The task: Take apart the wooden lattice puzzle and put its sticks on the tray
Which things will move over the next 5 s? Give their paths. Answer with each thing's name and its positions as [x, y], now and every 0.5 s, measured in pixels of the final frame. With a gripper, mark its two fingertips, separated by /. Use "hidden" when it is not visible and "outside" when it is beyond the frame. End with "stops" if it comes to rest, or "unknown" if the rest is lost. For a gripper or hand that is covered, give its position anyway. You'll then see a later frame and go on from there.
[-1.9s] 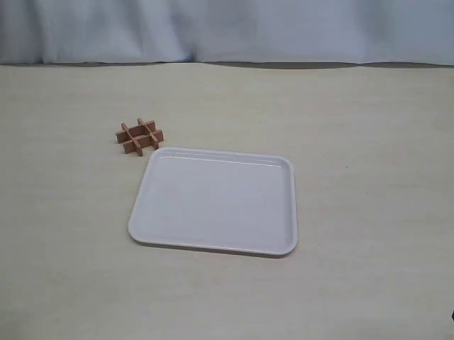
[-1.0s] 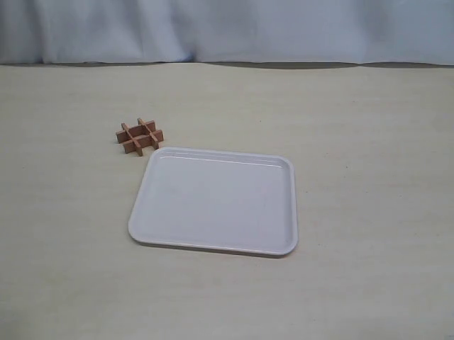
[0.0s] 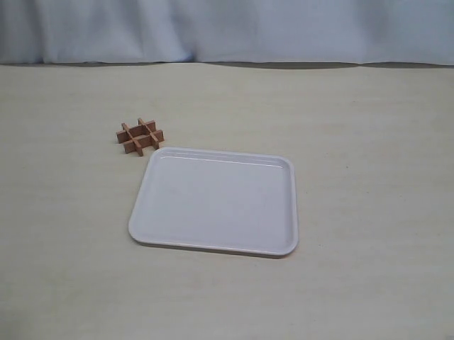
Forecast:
notched wooden stick: [148, 134] [148, 134] [148, 134] [148, 134] [148, 134] [148, 134] [148, 134] [147, 131] [137, 110] [200, 140] [250, 174]
robot's right gripper: outside outside [233, 90]/[236, 90] [146, 124]/[149, 123] [142, 142]/[158, 134] [146, 139]/[162, 130] [151, 147]/[162, 141] [153, 140]/[157, 139] [146, 112]/[149, 110] [237, 154]/[240, 152] [259, 187]/[262, 185]

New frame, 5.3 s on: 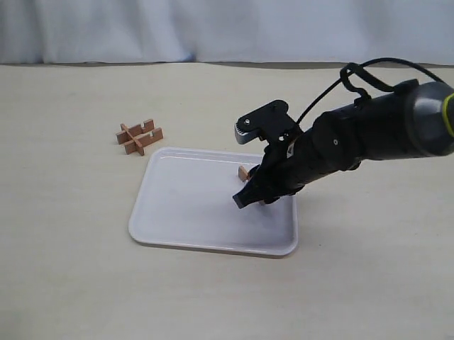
notched wooden stick: [132, 140] [132, 140] [132, 140] [132, 140] [132, 140] [132, 140] hidden hidden [243, 164] [247, 184] [250, 200]
robot's right gripper: [250, 192]/[270, 179] [191, 128]/[221, 117] [119, 161]/[149, 147] [130, 158]/[148, 147] [128, 149]/[145, 139] [136, 151]/[142, 147] [135, 145]/[138, 143] [143, 123]/[147, 121] [244, 160]/[248, 157] [251, 193]/[257, 188] [212, 172]/[253, 154]

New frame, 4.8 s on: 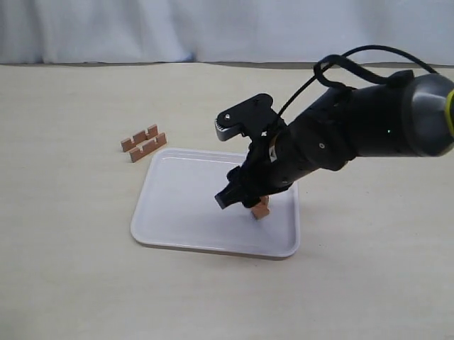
notched wooden stick: [148, 147] [148, 147] hidden hidden hidden hidden hidden hidden hidden hidden [208, 198]
robot's right gripper: [234, 194]/[263, 176] [155, 150]/[202, 129] [113, 168]/[164, 132] [129, 157]/[175, 129] [128, 157]/[174, 132] [123, 152]/[167, 130] [130, 156]/[165, 138] [131, 118]/[170, 97] [179, 174]/[217, 148] [188, 196]/[224, 170] [176, 190]/[225, 157]

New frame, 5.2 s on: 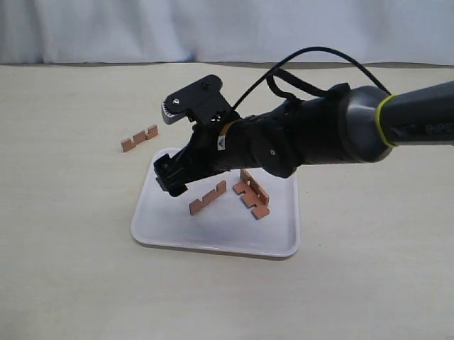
notched wooden stick: [140, 138] hidden [140, 138] hidden hidden hidden [148, 135] [138, 101] [159, 135] [181, 169] [187, 184]
robot's right gripper: [158, 174]/[208, 141] [97, 149]/[153, 119] [62, 149]/[123, 126] [95, 137]/[155, 126] [106, 145]/[162, 135] [110, 142]/[158, 133] [129, 143]/[142, 140] [119, 114]/[132, 110] [123, 128]/[136, 121] [169, 191]/[182, 186] [150, 194]/[194, 177]

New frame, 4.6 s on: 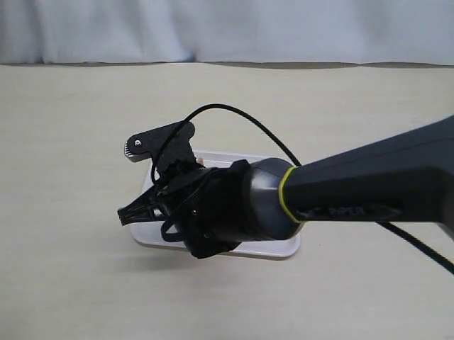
notched wooden stick: [185, 176] [188, 187] [190, 198] [192, 202] stops
robot's right gripper: [169, 191]/[182, 186] [140, 190]/[189, 170] [179, 177]/[183, 171] [325, 153]/[328, 151] outside outside outside outside outside outside outside

